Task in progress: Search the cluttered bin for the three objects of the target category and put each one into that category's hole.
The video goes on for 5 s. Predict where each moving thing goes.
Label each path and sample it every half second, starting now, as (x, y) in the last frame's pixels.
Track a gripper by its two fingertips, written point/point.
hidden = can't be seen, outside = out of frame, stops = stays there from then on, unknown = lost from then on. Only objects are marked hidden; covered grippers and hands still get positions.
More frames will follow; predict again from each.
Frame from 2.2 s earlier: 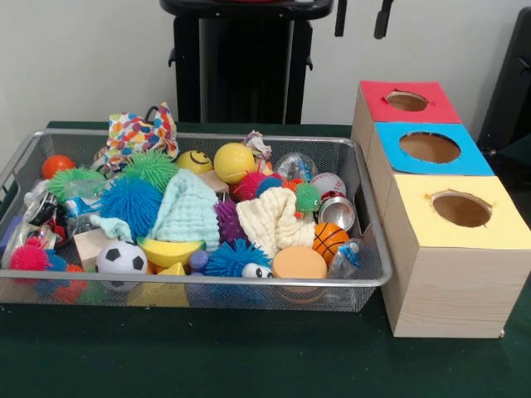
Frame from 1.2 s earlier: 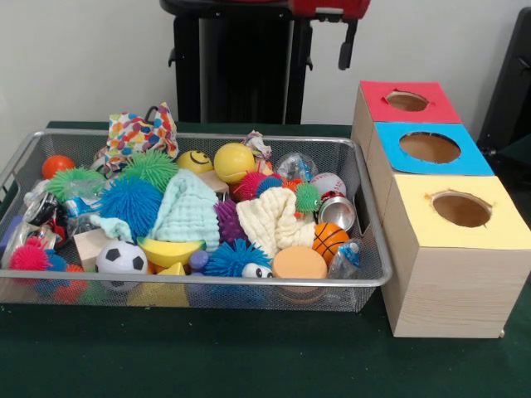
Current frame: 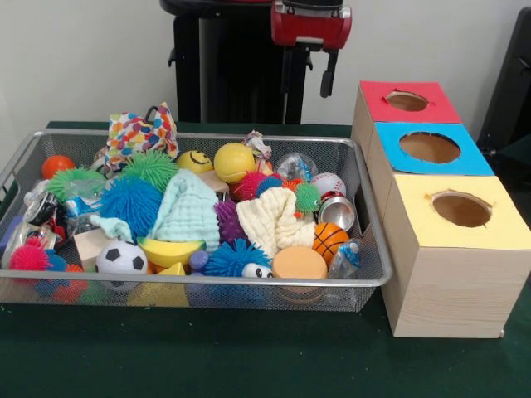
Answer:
gripper: (316, 94)/(288, 92) (322, 102)/(294, 101) (338, 111)/(310, 110) (355, 113)/(327, 113) (361, 121)/(331, 120) (337, 120)/(308, 117) (303, 113)/(273, 109) (239, 111)/(210, 104) (172, 102)/(145, 94) (156, 107)/(129, 100) (170, 121)/(143, 115)

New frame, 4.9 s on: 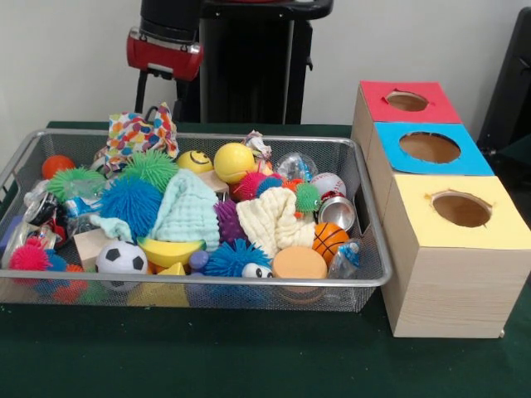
gripper: (166, 117)/(139, 111) (176, 125)/(149, 119) (179, 128)/(152, 123) (182, 131)/(155, 126) (184, 136)/(161, 133) (171, 134)/(171, 134) (170, 133)/(170, 133) (182, 127)/(182, 127) (213, 116)/(213, 116) (222, 117)/(198, 112) (200, 117)/(171, 111)

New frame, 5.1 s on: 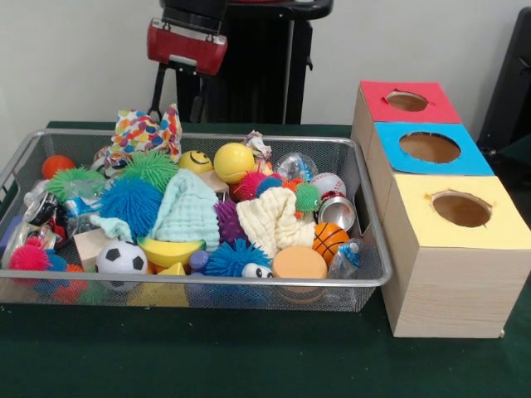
colorful polka-dot cloth: (143, 139) (143, 140) (147, 139) (149, 143) (152, 146) (156, 147) (172, 143) (195, 137) (231, 136) (269, 137) (312, 137)
gripper: (187, 118)/(158, 111) (164, 123)/(137, 117) (167, 136)/(141, 131) (171, 153)/(145, 150) (166, 158)/(157, 157) (165, 155)/(165, 155) (180, 146)/(180, 146) (207, 139)/(207, 139) (241, 137)/(241, 137) (280, 140)/(280, 140) (322, 142)/(322, 142)

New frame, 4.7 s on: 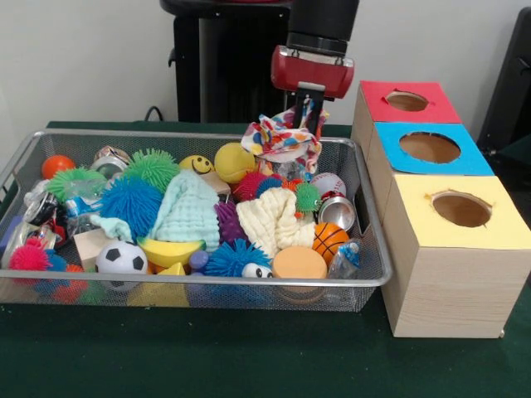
colorful polka-dot cloth: (285, 138) (329, 137) (351, 131) (353, 128) (352, 120) (355, 104) (358, 97) (369, 102) (373, 120) (377, 135) (383, 145)
gripper: (293, 142)/(293, 142) (339, 141)/(339, 141) (367, 134)/(367, 134) (364, 134)/(364, 134) (363, 128)/(363, 128) (366, 110)/(366, 110) (370, 103)/(370, 103) (382, 108)/(382, 108) (386, 122)/(386, 122) (387, 140)/(387, 140) (392, 150)/(392, 150)

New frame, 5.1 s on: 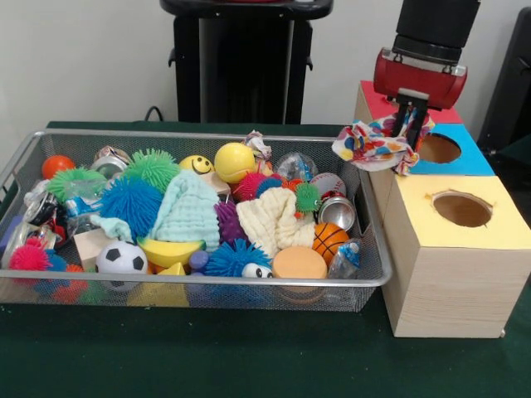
colorful polka-dot cloth: (384, 145) (437, 149) (461, 153) (456, 159) (453, 162) (454, 165) (452, 171) (447, 181) (434, 194) (436, 199) (442, 204)
gripper: (393, 150)/(393, 150) (444, 152)/(444, 152) (473, 155)/(473, 155) (464, 166)/(464, 166) (465, 168)/(465, 168) (467, 172)/(467, 172) (467, 177)/(467, 177) (463, 184)/(463, 184) (451, 200)/(451, 200) (445, 220)/(445, 220) (447, 231)/(447, 231)

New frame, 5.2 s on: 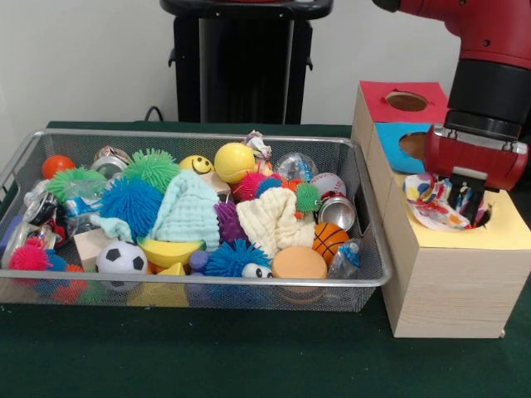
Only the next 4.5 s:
colorful polka-dot cloth: (444, 205) (449, 211) (449, 214) (448, 215) (447, 214) (449, 211) (452, 207) (459, 206) stops
gripper: (448, 236)/(448, 236) (449, 249)/(449, 249) (446, 258)/(444, 258) (455, 262)/(429, 256) (455, 261)/(429, 255) (444, 255)/(444, 255) (446, 241)/(446, 241) (467, 232)/(441, 226) (467, 231)/(437, 225) (457, 224)/(457, 224)

